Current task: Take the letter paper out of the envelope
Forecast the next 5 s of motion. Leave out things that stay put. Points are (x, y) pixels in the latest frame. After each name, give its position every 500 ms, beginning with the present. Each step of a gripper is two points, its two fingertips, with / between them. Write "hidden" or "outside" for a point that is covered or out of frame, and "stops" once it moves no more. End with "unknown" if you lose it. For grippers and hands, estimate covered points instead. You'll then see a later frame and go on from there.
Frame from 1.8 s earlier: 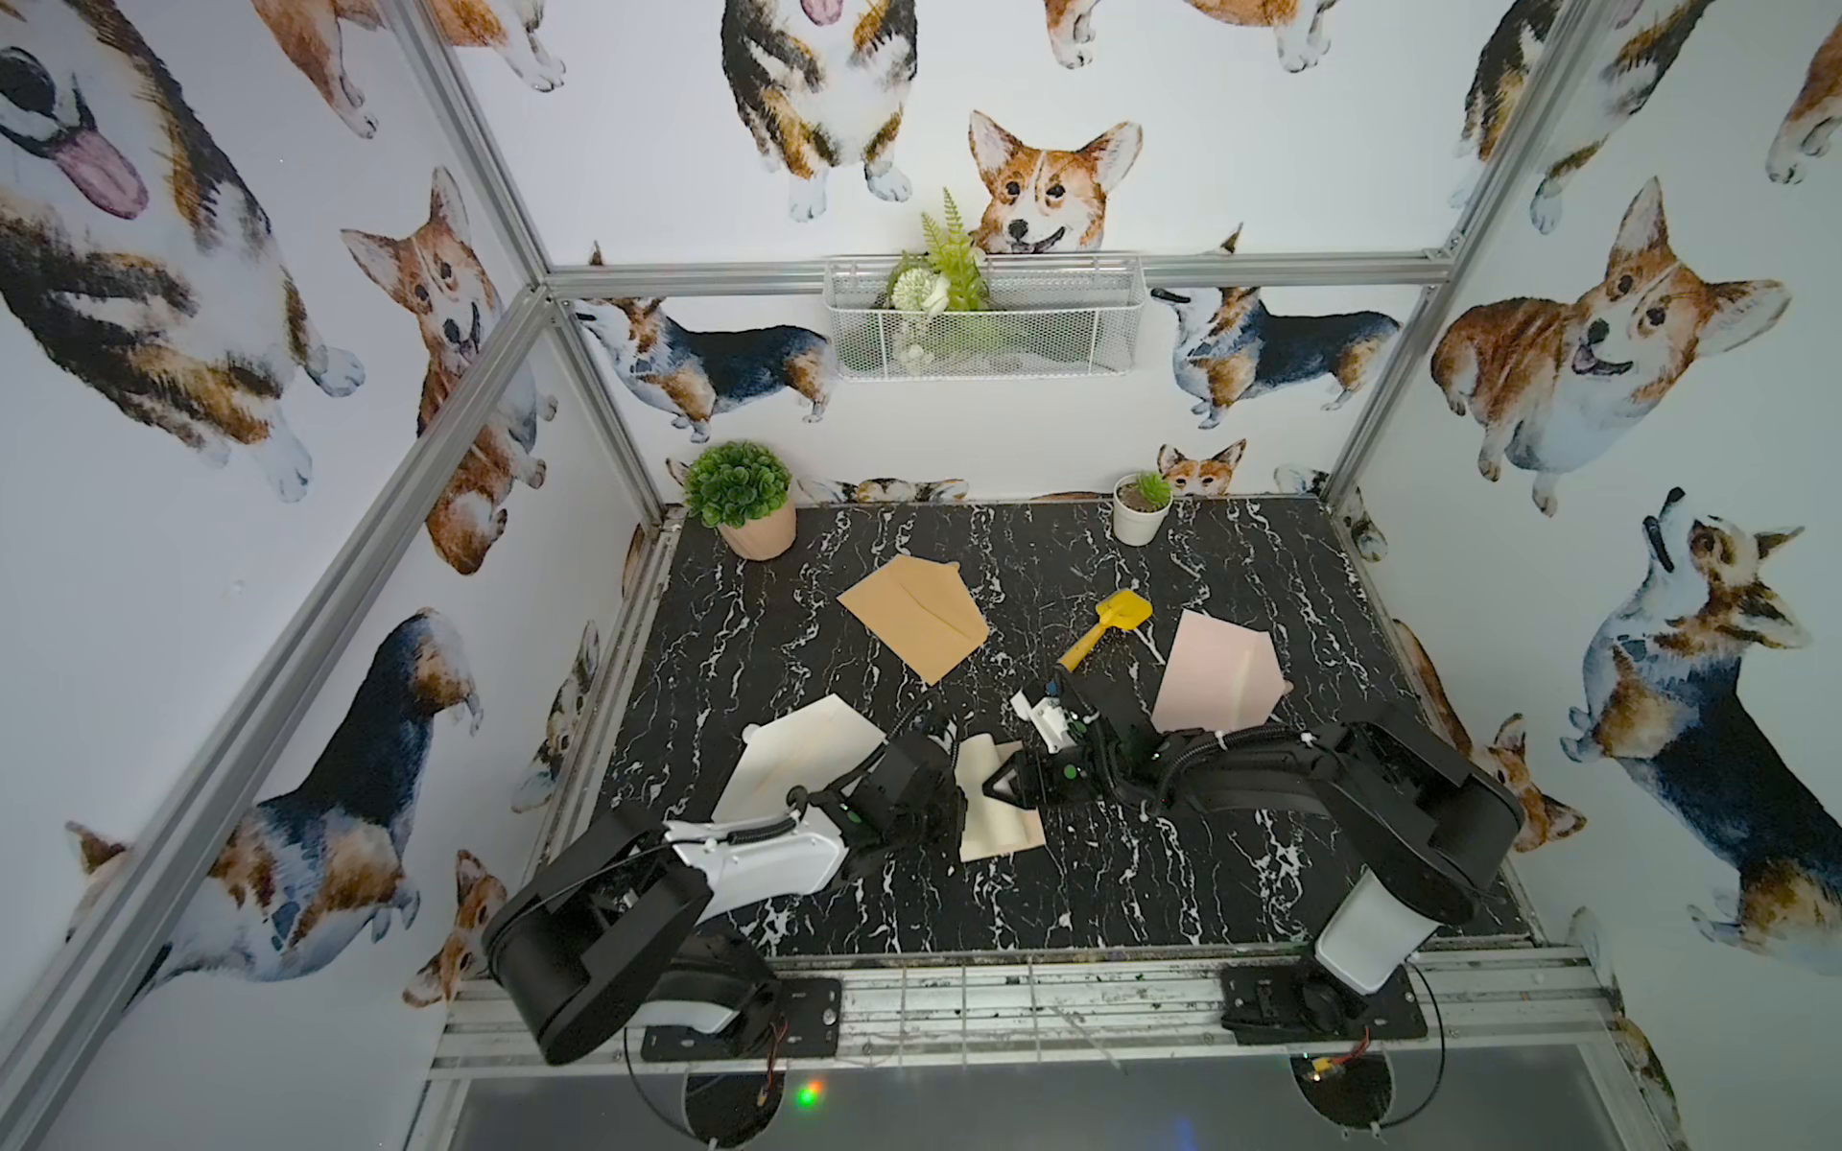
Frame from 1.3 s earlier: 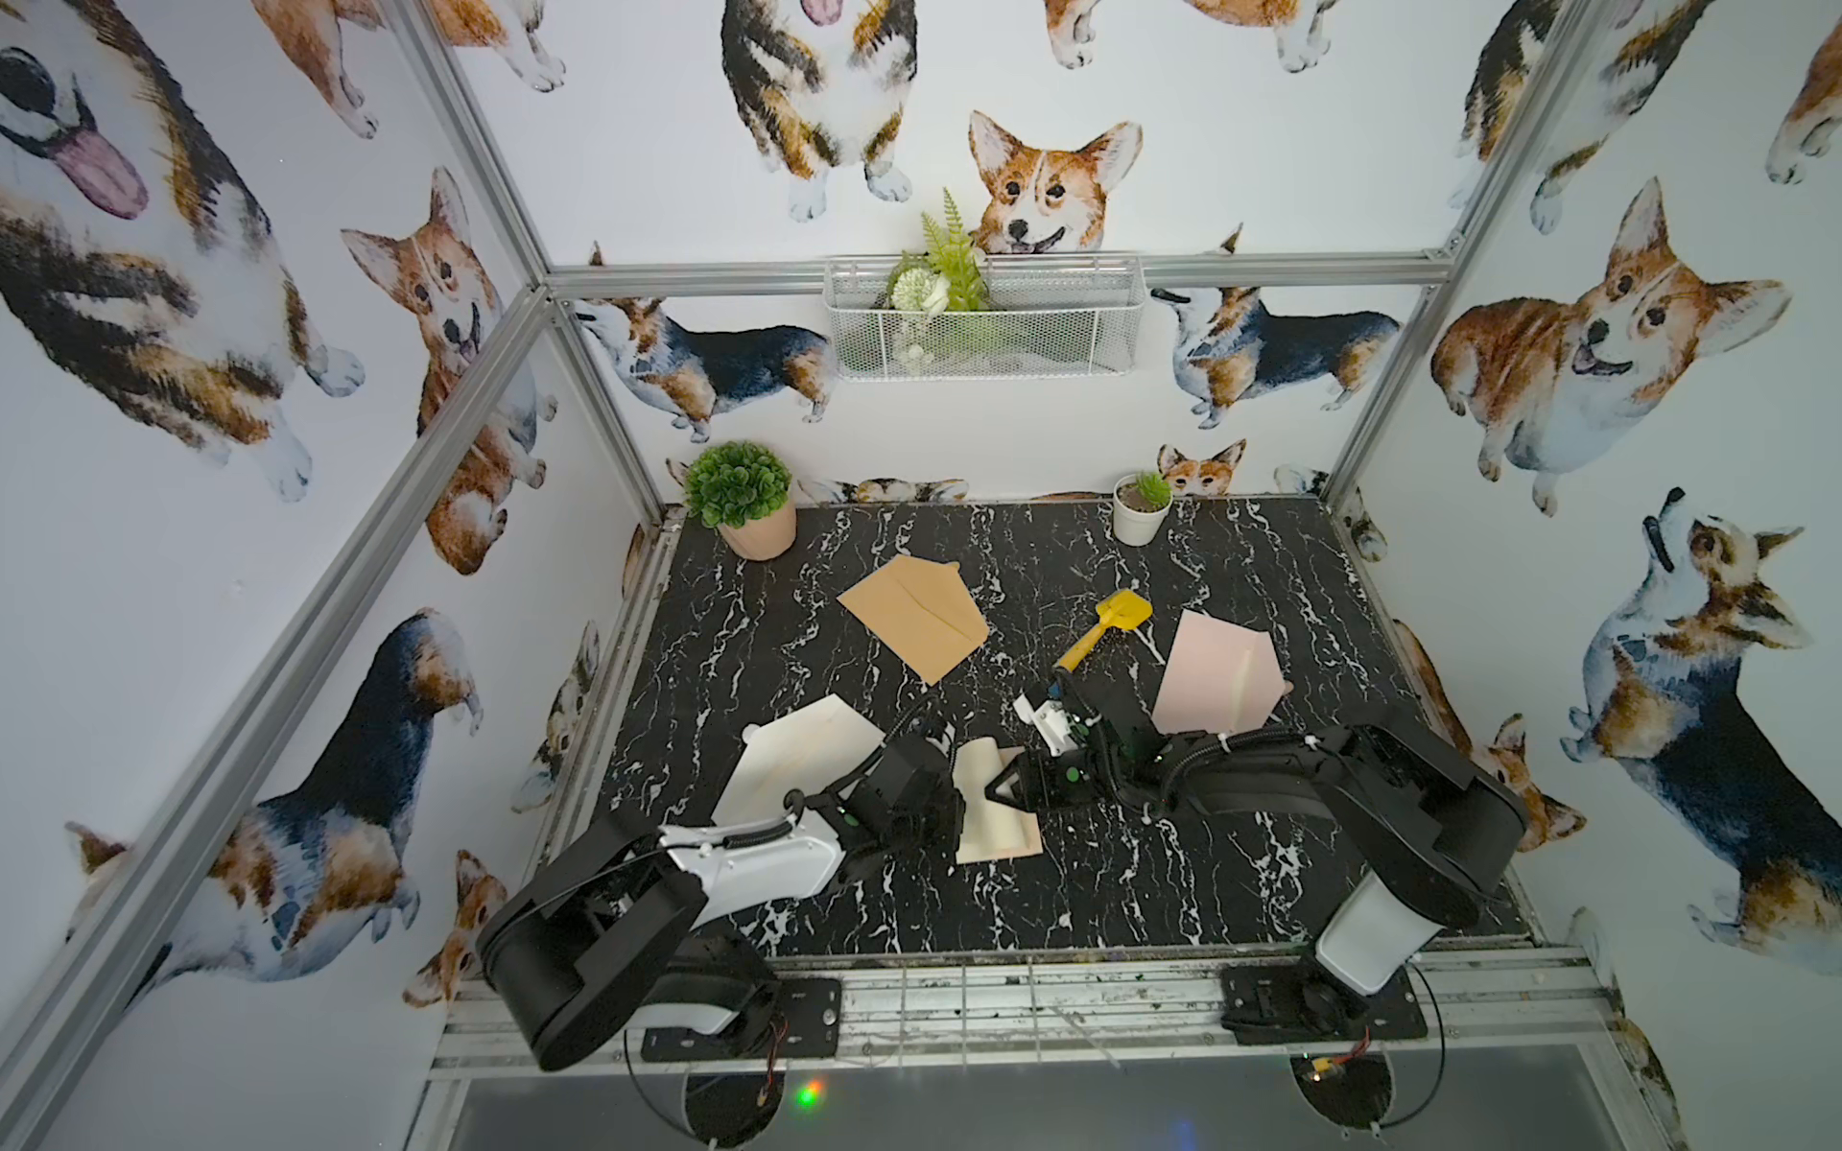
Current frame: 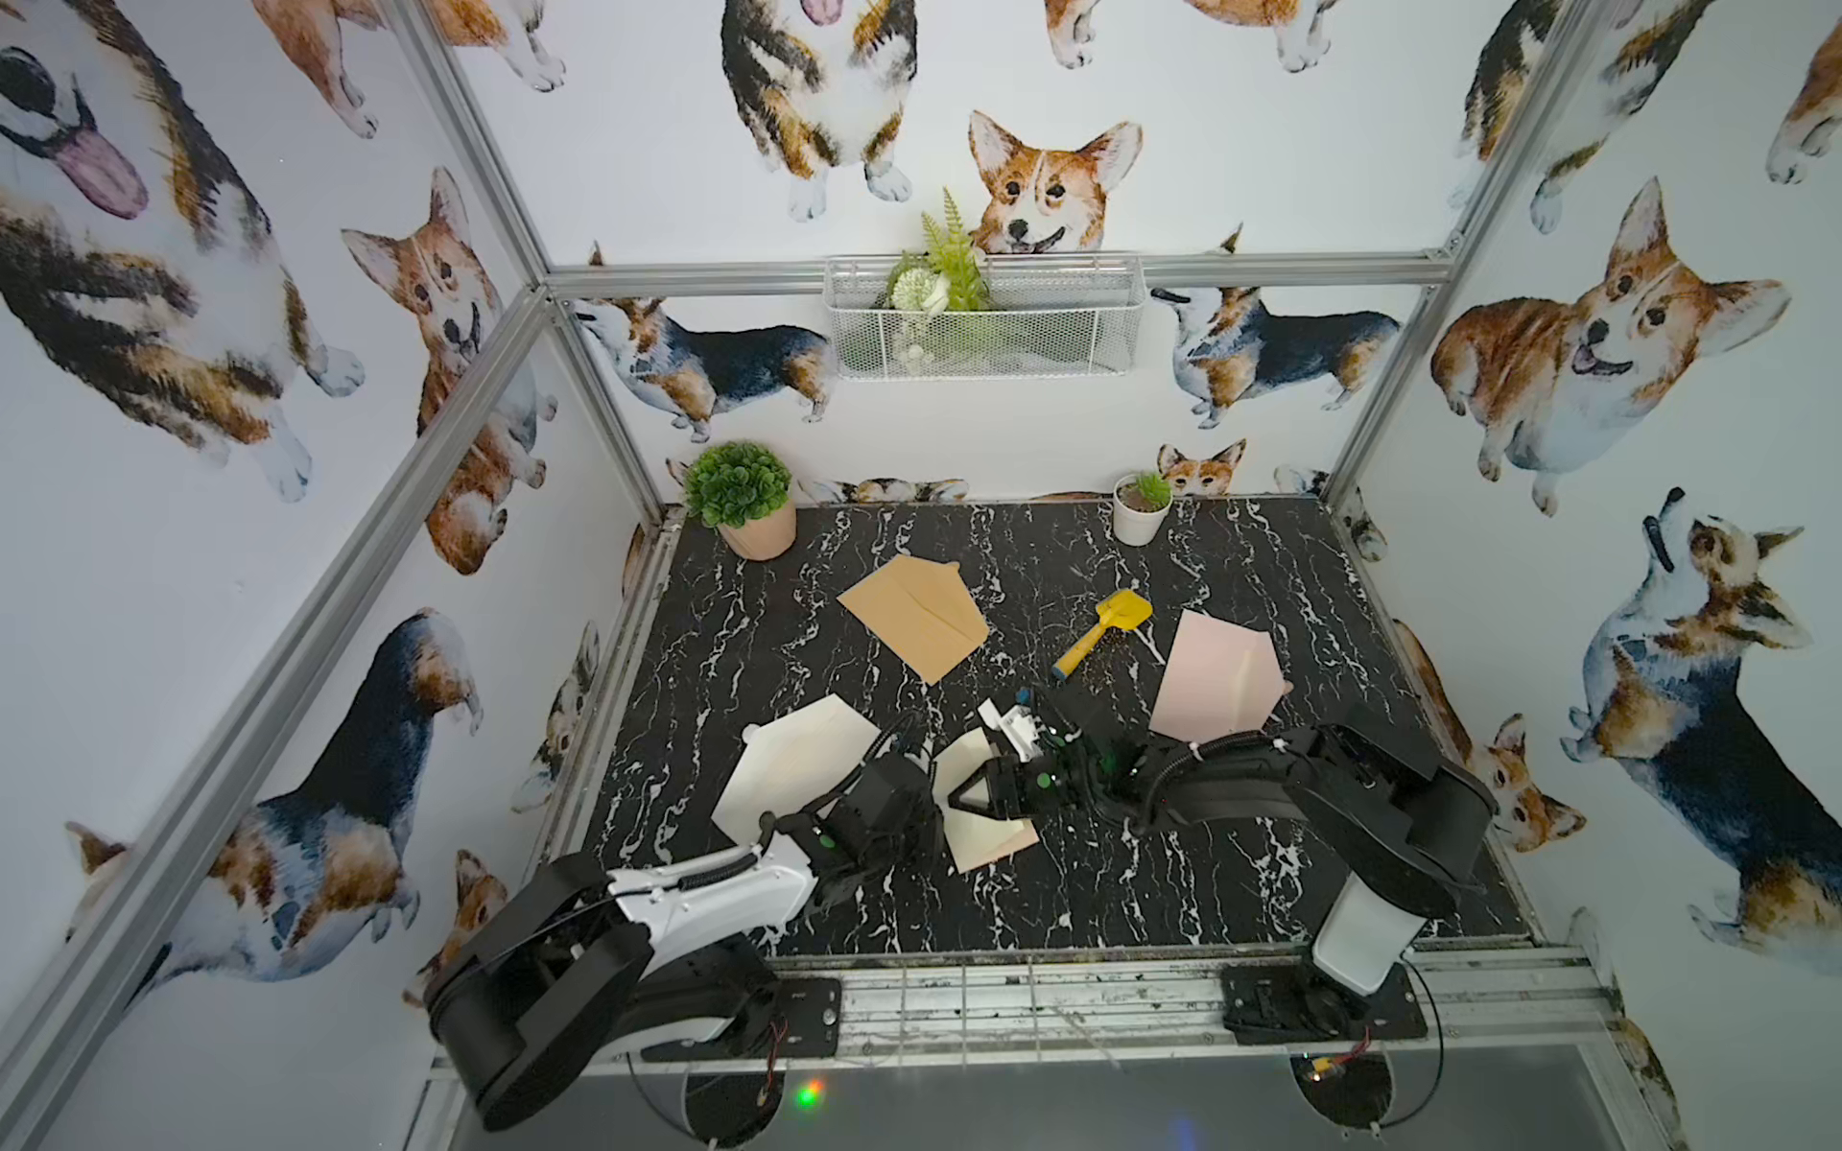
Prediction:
peach folded letter paper: (984, 797) (997, 787) (1018, 774) (1070, 744) (1046, 781) (1015, 813) (996, 803) (999, 768) (1007, 782) (1016, 814) (1011, 800)
robot's left gripper: (934, 820)/(945, 821) (925, 823)/(936, 824) (922, 810)/(931, 812) (917, 806)/(921, 807) (920, 775)/(922, 775) (953, 763)/(953, 763) (965, 779)/(965, 779) (973, 789)/(973, 789) stops
robot's right gripper: (951, 802)/(968, 802) (968, 803)/(969, 803) (1014, 774)/(1014, 774) (1079, 772)/(1079, 772) (1051, 808)/(1052, 808) (1023, 844)/(1023, 844) (1007, 823)/(1007, 823) (1011, 796)/(1011, 795) (1017, 826)/(1017, 826) (1016, 846)/(1016, 845) (1017, 860)/(1017, 860)

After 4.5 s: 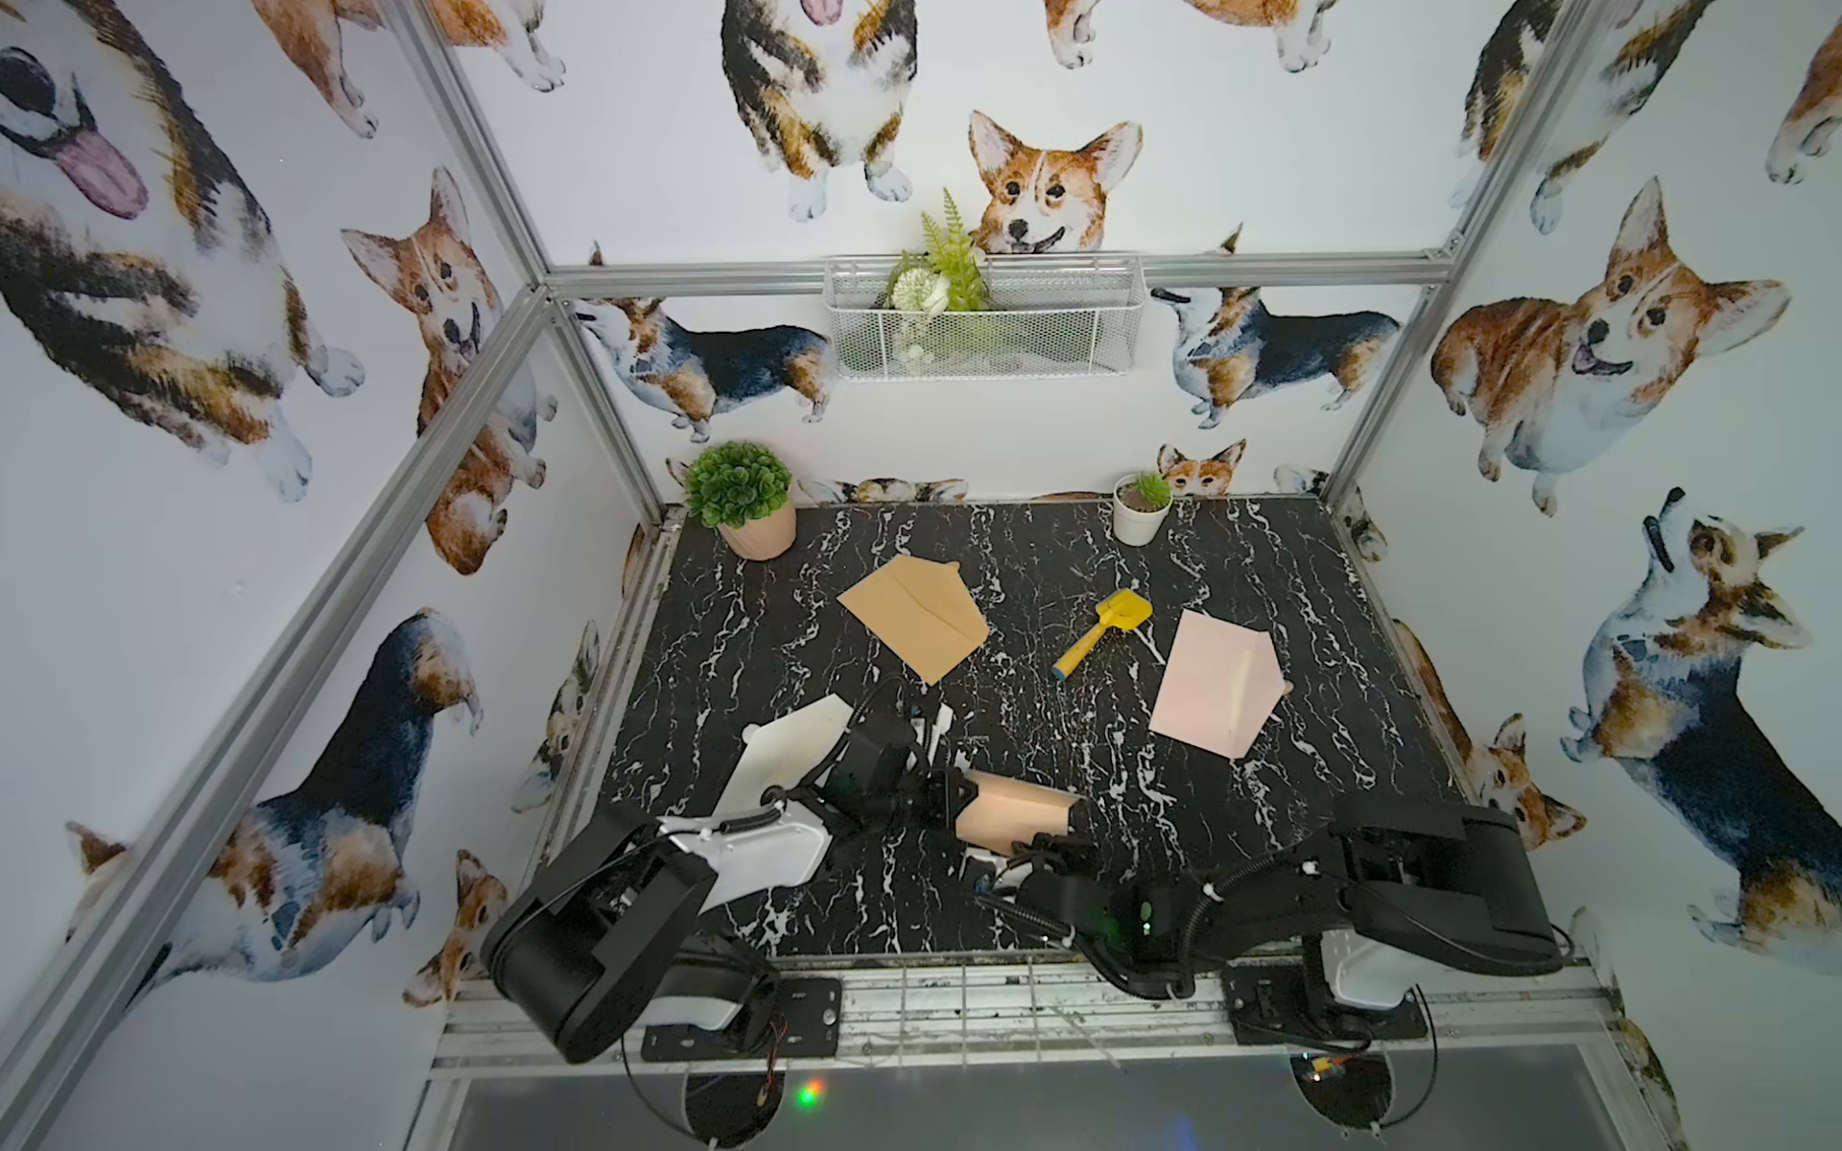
peach folded letter paper: (1016, 814) (1011, 800) (1013, 806) (1012, 817) (1010, 821) (1010, 822) (1011, 818) (1015, 808) (1025, 796) (1026, 781) (1029, 760)
robot's left gripper: (978, 790)/(978, 790) (983, 787)/(983, 787) (971, 790)/(972, 790) (962, 785)/(962, 785) (962, 785)/(962, 785) (960, 786)/(961, 786) (948, 777)/(954, 777) (985, 809)/(985, 809) stops
robot's right gripper: (1016, 846)/(1016, 845) (1017, 860)/(1017, 860) (1013, 879)/(1018, 859) (1008, 923)/(1016, 884) (1032, 868)/(1032, 868) (1004, 806)/(1004, 806) (998, 801)/(998, 800) (995, 797)/(995, 797) (1014, 773)/(1014, 773) (1023, 750)/(1023, 750) (1030, 738)/(1031, 738)

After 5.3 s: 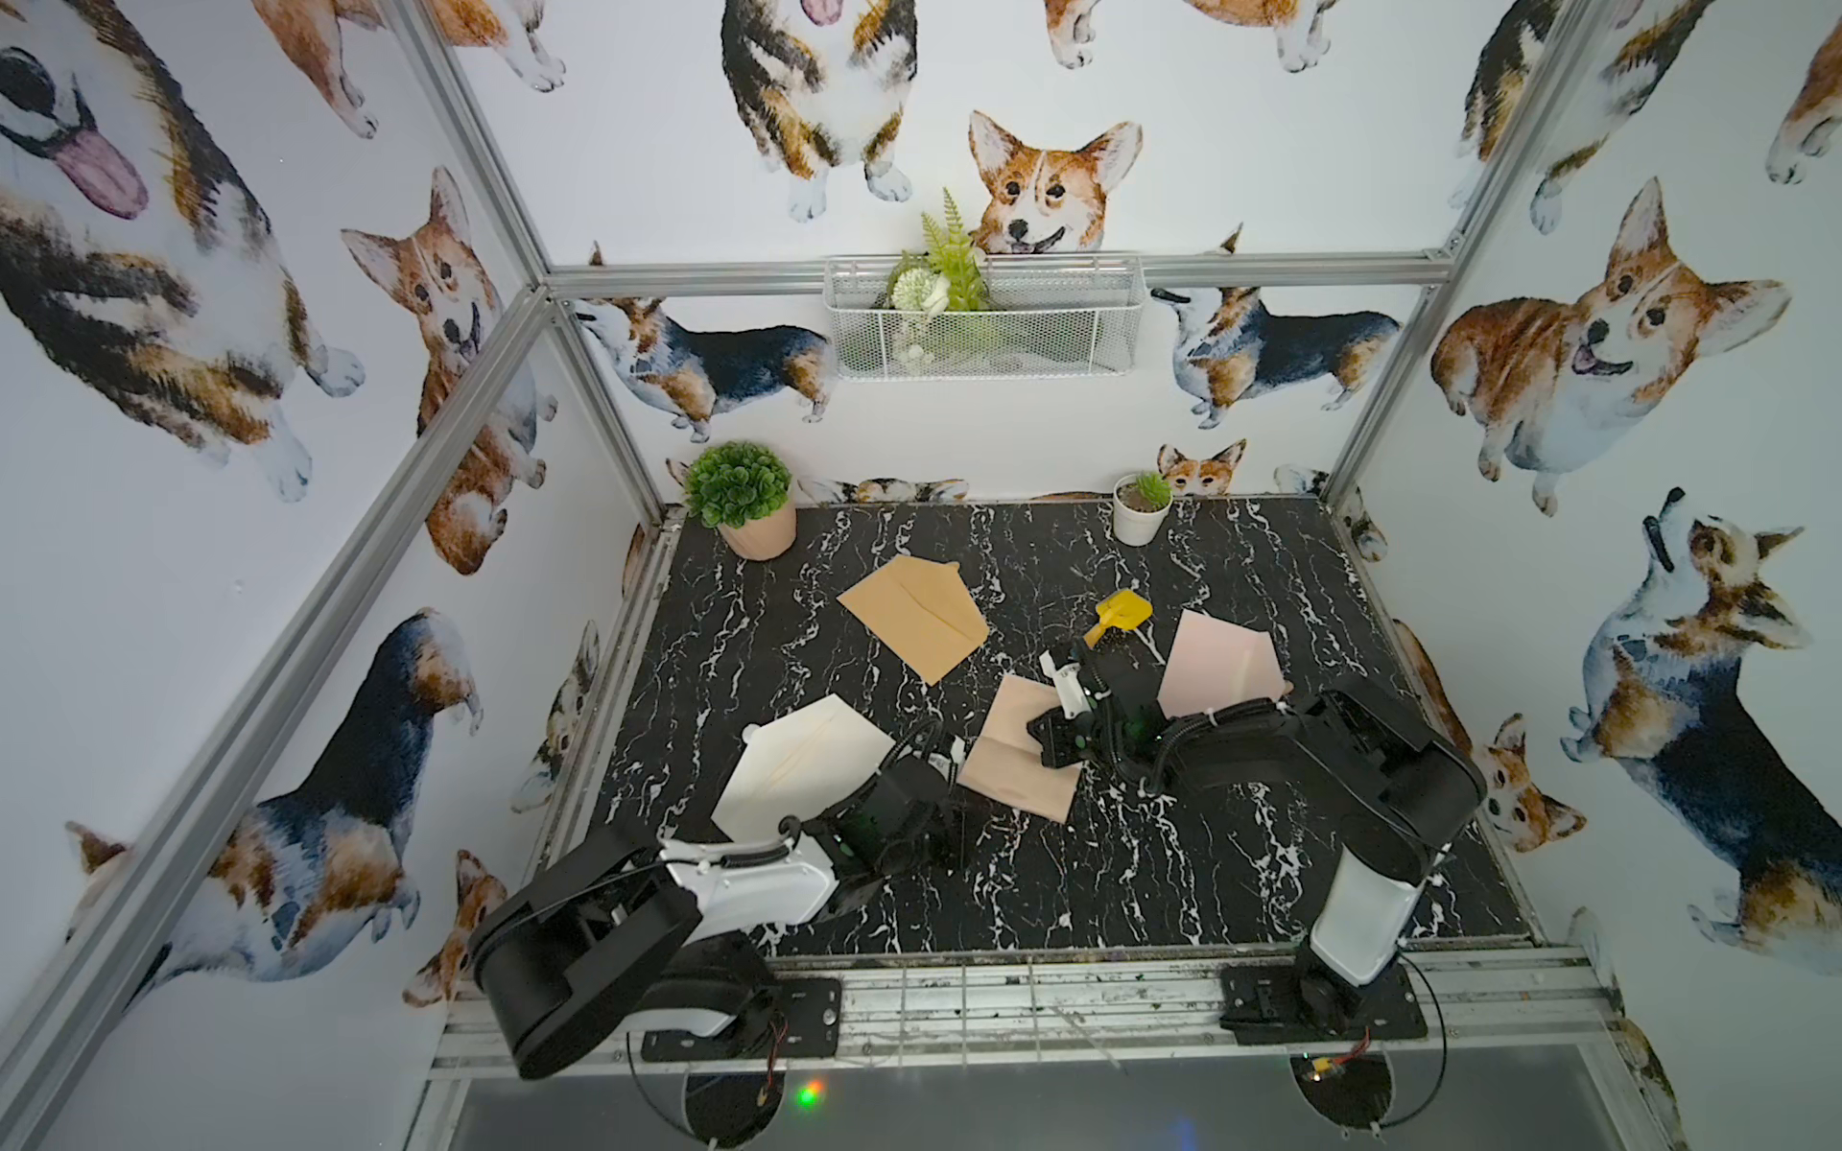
peach folded letter paper: (1030, 748) (1033, 731) (1017, 730) (1002, 726) (1004, 702) (1000, 693) stops
robot's left gripper: (978, 817)/(979, 817) (942, 789)/(953, 791) (938, 787)/(949, 789) (929, 755)/(938, 756) (938, 726)/(947, 728) (929, 728)/(938, 730) (929, 728)/(937, 729) (928, 725)/(937, 727) (914, 724)/(925, 726) (857, 711)/(873, 710) (799, 720)/(823, 712)
robot's right gripper: (1031, 728)/(1031, 728) (1033, 704)/(1033, 704) (1032, 764)/(1032, 764) (1011, 743)/(1011, 742) (1007, 714)/(1007, 714) (998, 697)/(998, 697) (994, 684)/(994, 684) (991, 673)/(991, 673) (991, 667)/(992, 666) (931, 681)/(941, 673) (863, 688)/(882, 673)

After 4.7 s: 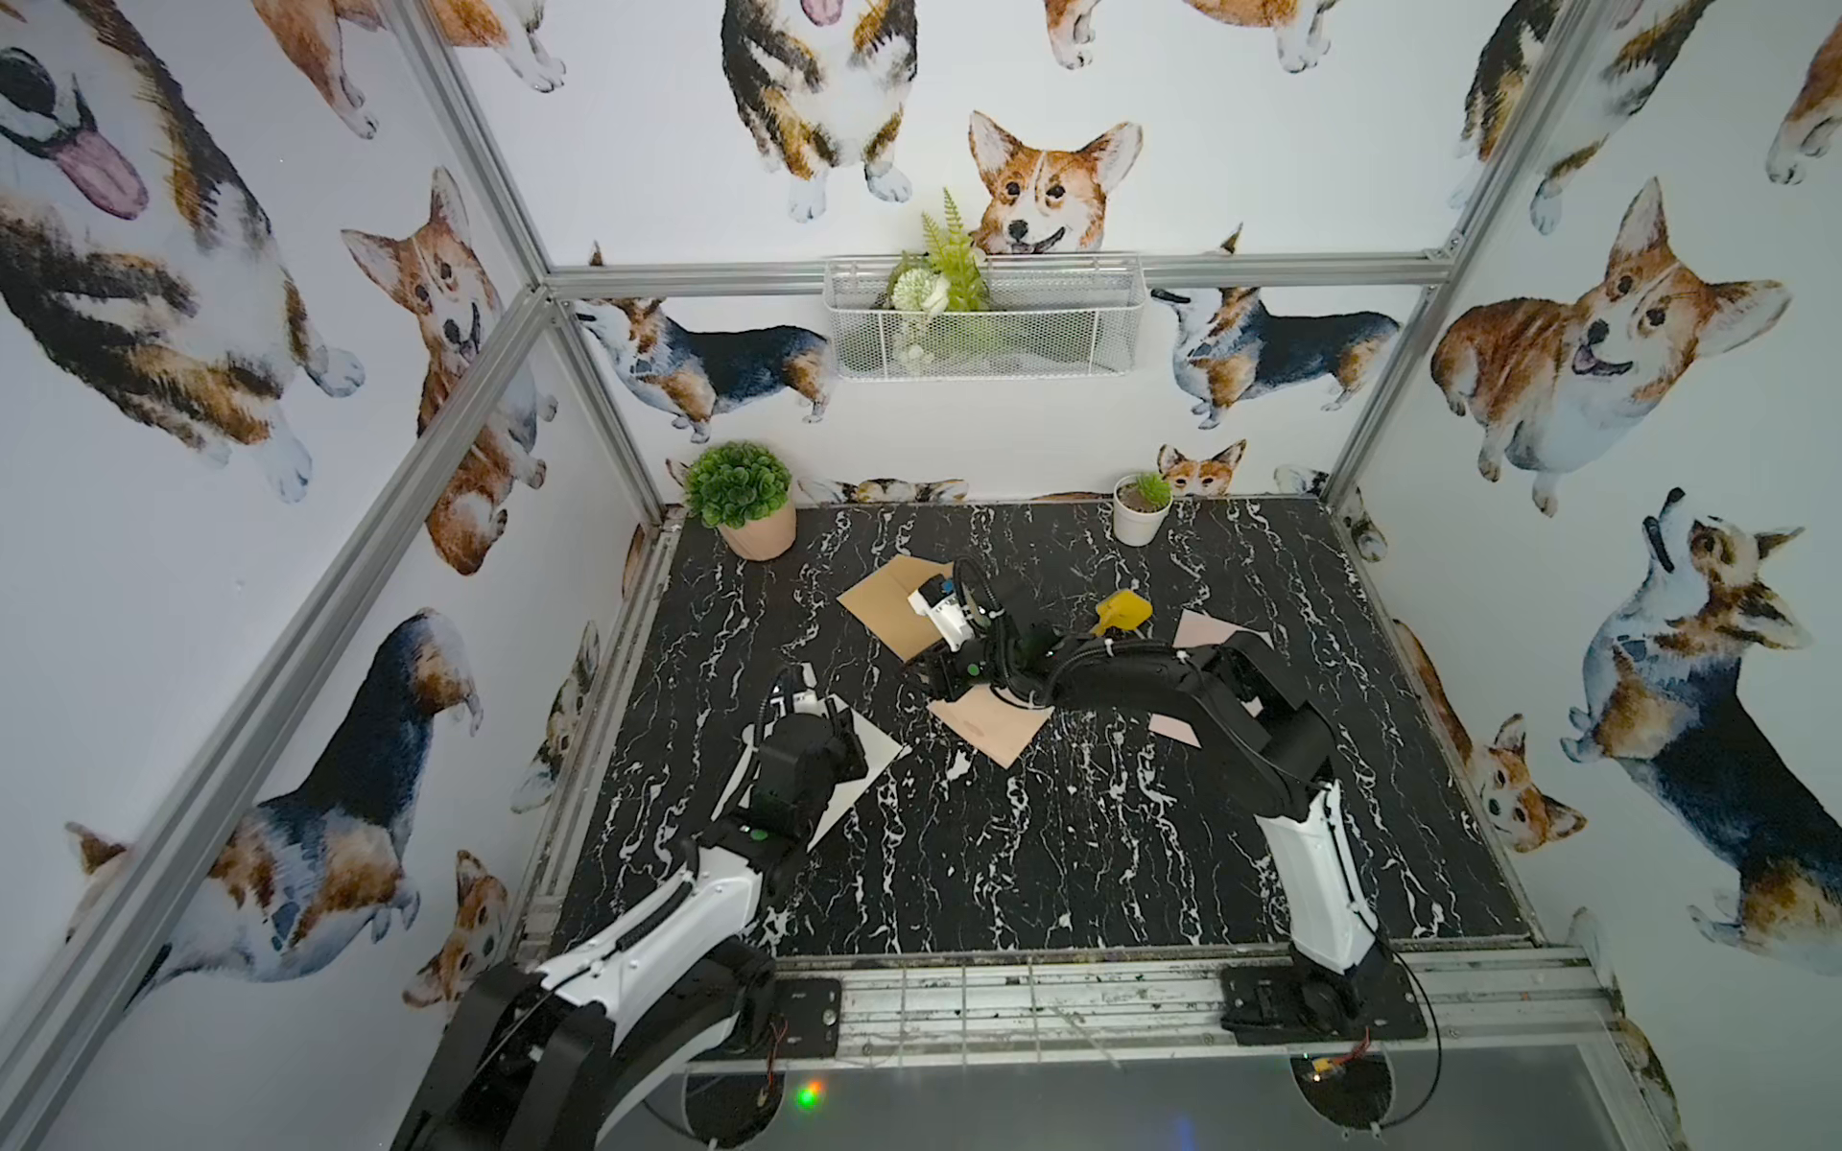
cream white envelope: (806, 774) (806, 777) (806, 780) (806, 785) (809, 797) (826, 793) (867, 758) (911, 747) (927, 838) (928, 804) (923, 799)
robot's left gripper: (830, 716)/(851, 712) (795, 726)/(819, 716) (787, 727)/(812, 717) (789, 728)/(814, 717) (793, 730)/(819, 720) (799, 729)/(824, 719) (820, 718)/(847, 712) (834, 717)/(862, 713) stops
robot's right gripper: (898, 675)/(910, 666) (835, 703)/(857, 684) (819, 695)/(844, 677) (814, 720)/(829, 706) (829, 728)/(832, 725) (862, 722)/(862, 722) (891, 674)/(891, 674) (966, 693)/(967, 693) (995, 792)/(995, 792) (1010, 756)/(1011, 756) (1004, 766)/(1016, 760)

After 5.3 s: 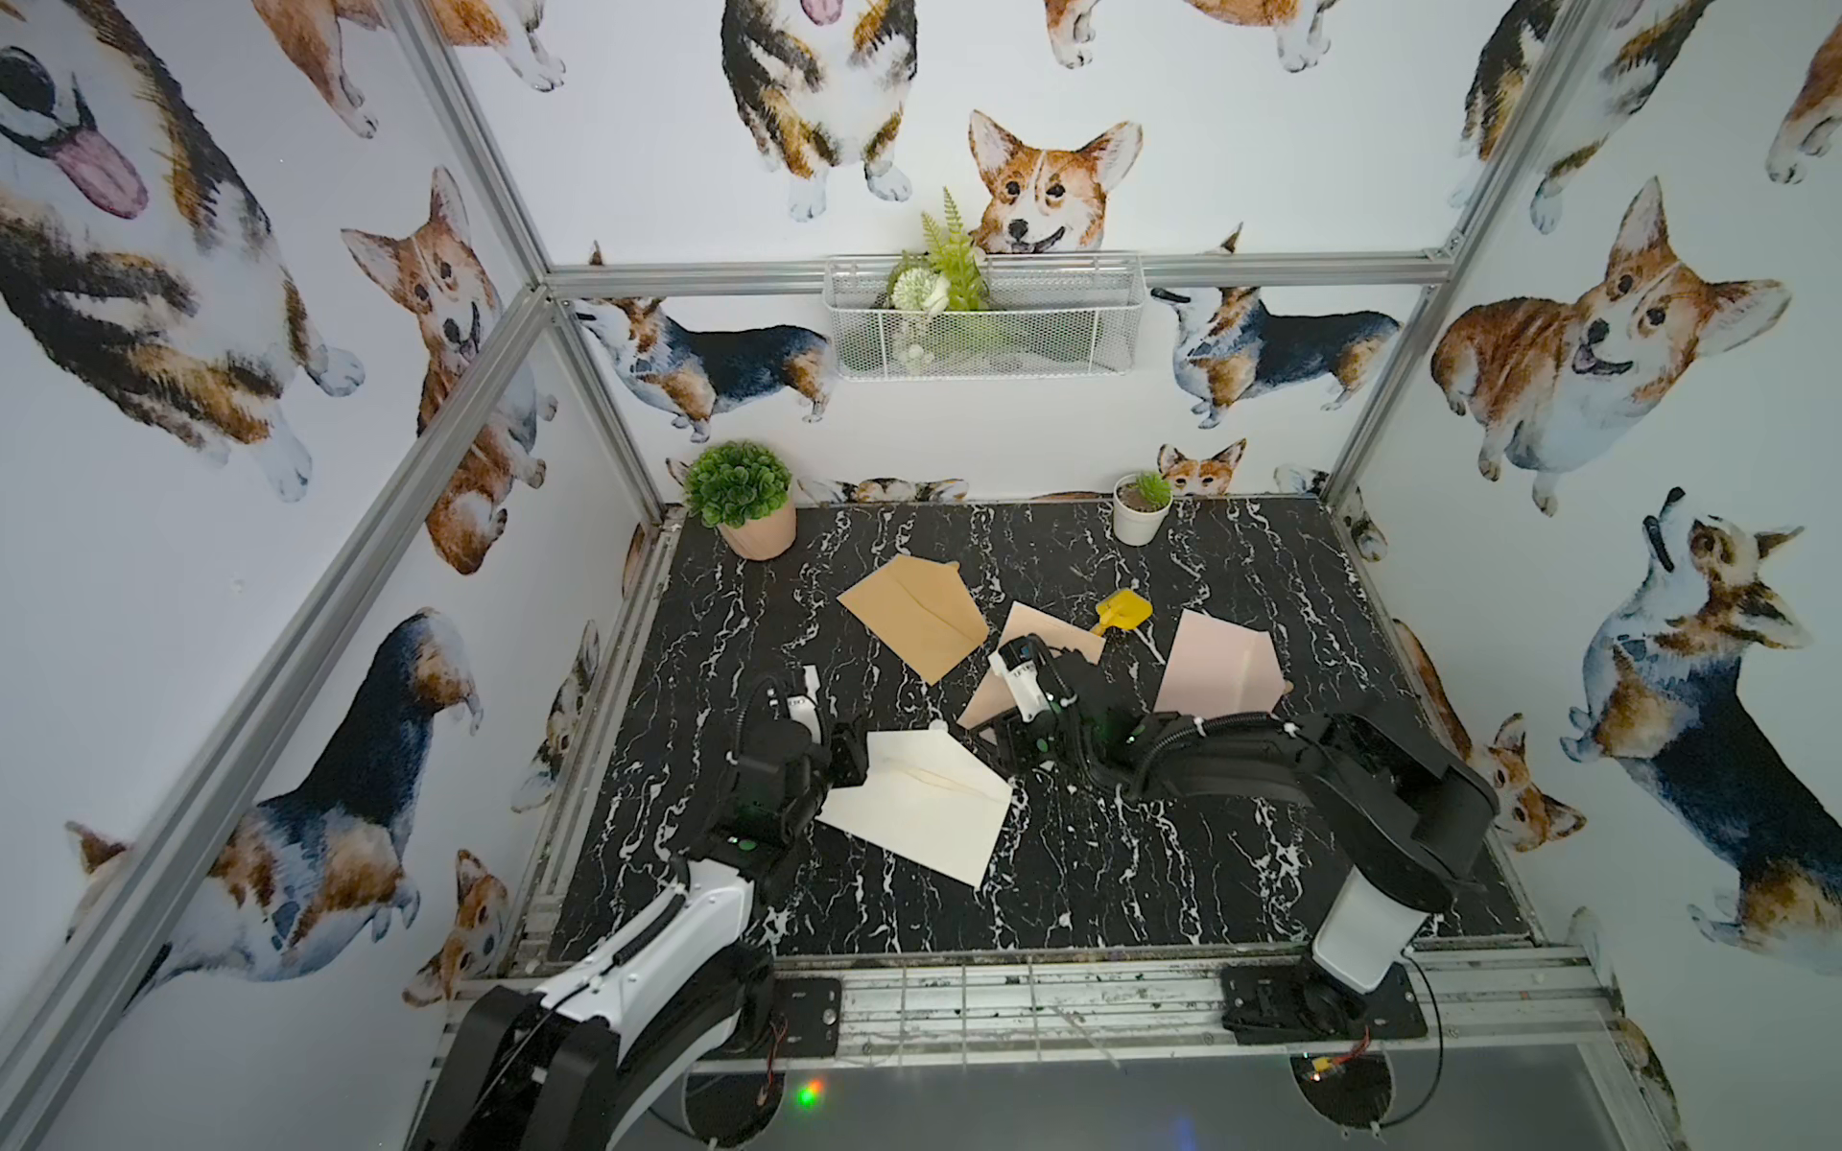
cream white envelope: (921, 803) (912, 809) (914, 800) (934, 748) (972, 709) (984, 694) (980, 695) (970, 682) (950, 699) (953, 699) (935, 688)
robot's left gripper: (837, 718)/(865, 714) (834, 719)/(863, 715) (835, 720)/(863, 715) (848, 719)/(877, 716) (909, 709)/(938, 721) (929, 704)/(953, 721) (917, 695)/(948, 717) (906, 701)/(940, 719) (904, 701)/(939, 721) (917, 709)/(923, 713) (917, 713)/(917, 713)
robot's right gripper: (971, 736)/(991, 726) (940, 771)/(957, 761) (946, 775)/(949, 774) (976, 726)/(977, 726) (1022, 701)/(1022, 700) (1036, 691)/(1036, 691) (1031, 695)/(1031, 695) (1031, 683)/(1031, 683) (1003, 693)/(1003, 693) (1011, 701)/(1012, 700) (1024, 714)/(1032, 707)

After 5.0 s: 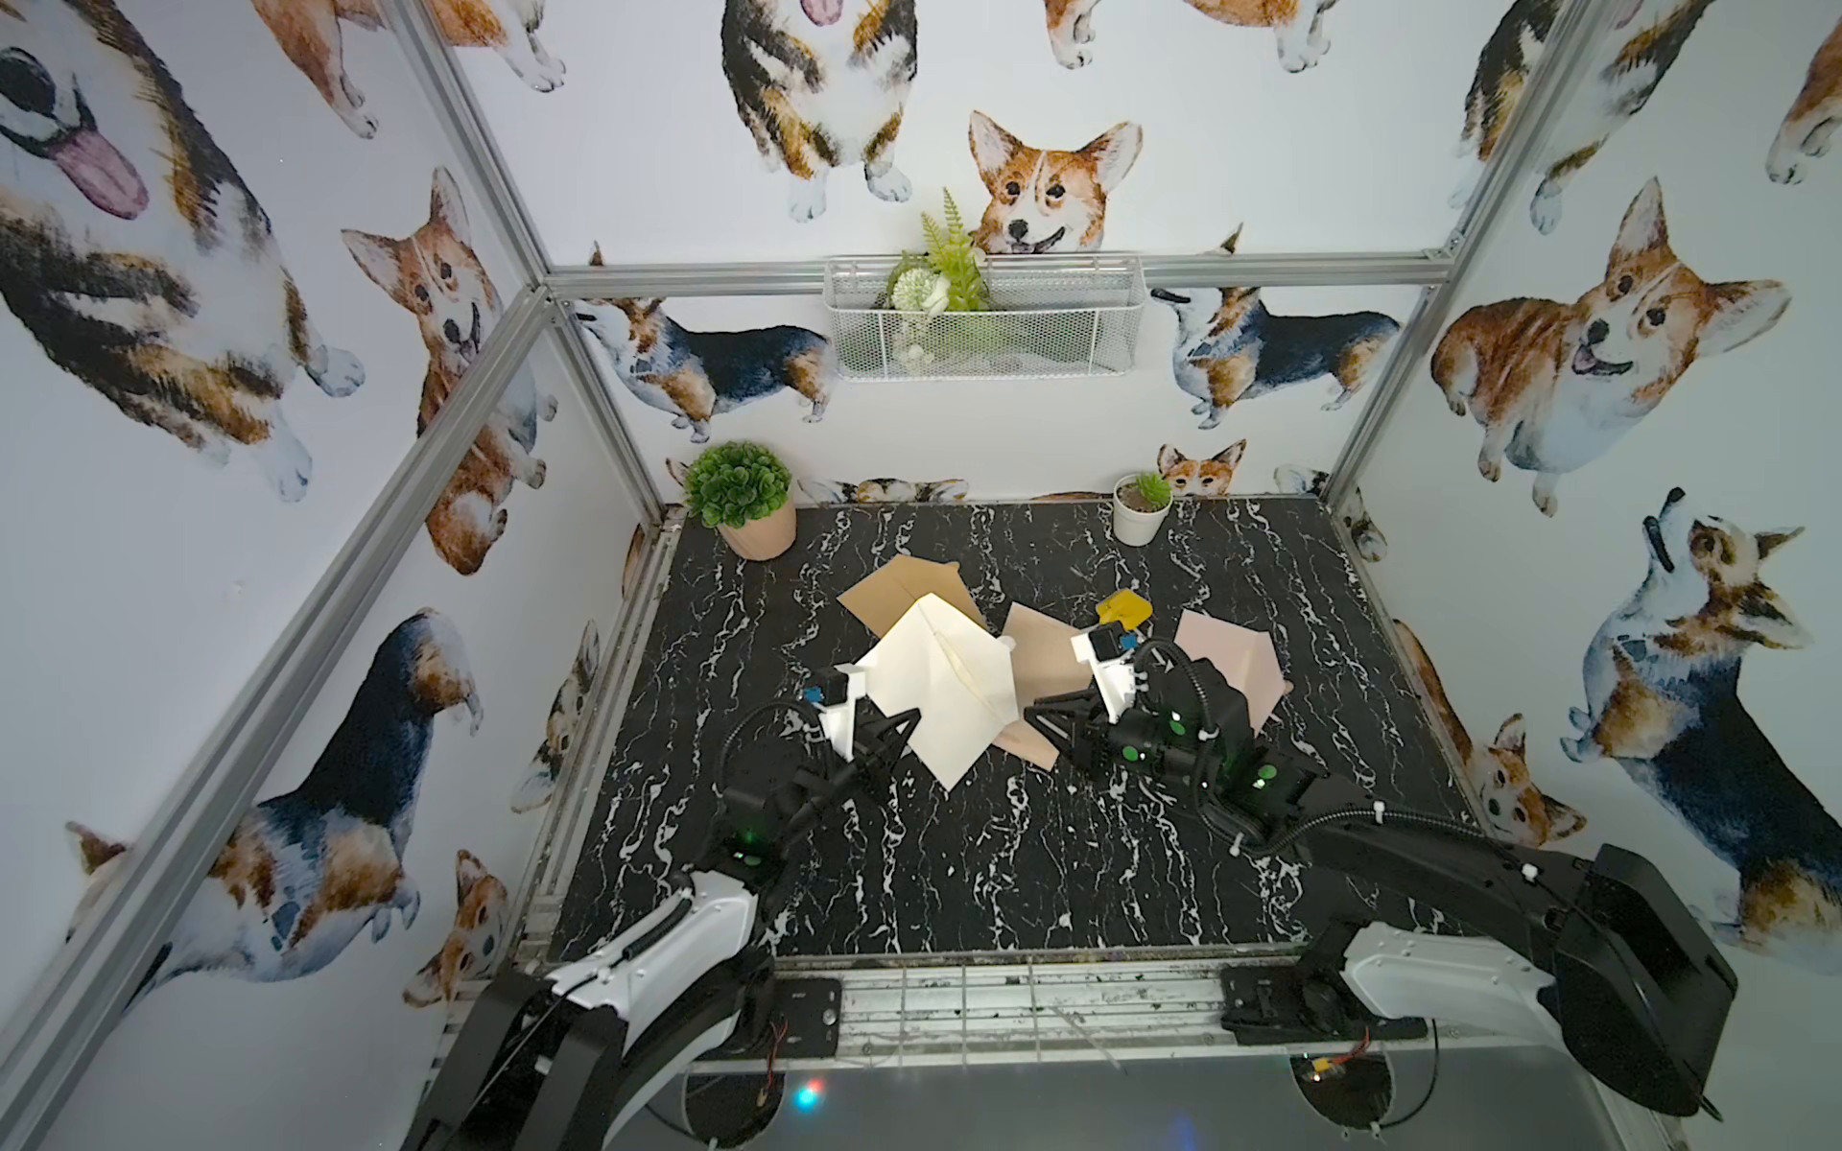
cream white envelope: (935, 688) (958, 699) (964, 699) (970, 701) (972, 702) (956, 700) (954, 713) (960, 737) stops
robot's left gripper: (917, 713)/(917, 713) (939, 725)/(939, 725) (952, 727)/(953, 728) (952, 726)/(952, 727) (949, 725)/(950, 725) (948, 727)/(948, 727) (921, 717)/(922, 718) (934, 726)/(934, 726) (935, 727)/(936, 727) (935, 723)/(935, 723) (923, 717)/(923, 717)
robot's right gripper: (1024, 714)/(1032, 707) (992, 711)/(1008, 698) (985, 696)/(998, 687) (994, 694)/(996, 692) (1004, 696)/(1005, 696) (1015, 703)/(1015, 703) (1037, 693)/(1037, 693) (997, 714)/(1002, 712) (985, 734)/(991, 730) (972, 739)/(978, 735) (974, 736)/(974, 736)

